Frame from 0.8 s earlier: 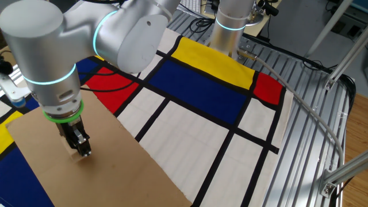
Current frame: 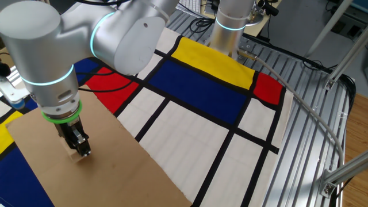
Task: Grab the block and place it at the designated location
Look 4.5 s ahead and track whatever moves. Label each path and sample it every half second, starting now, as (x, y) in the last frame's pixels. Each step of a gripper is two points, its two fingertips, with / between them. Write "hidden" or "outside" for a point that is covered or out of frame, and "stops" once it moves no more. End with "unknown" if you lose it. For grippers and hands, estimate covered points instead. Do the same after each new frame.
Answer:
gripper: (87, 155)/(74, 137) (87, 155)/(74, 137) (87, 155)/(74, 137) (87, 155)/(74, 137) (87, 155)/(74, 137) (88, 157)/(73, 136) (85, 157)/(69, 134) (79, 156)/(62, 133) (77, 151)/(61, 128) (77, 151)/(61, 128)

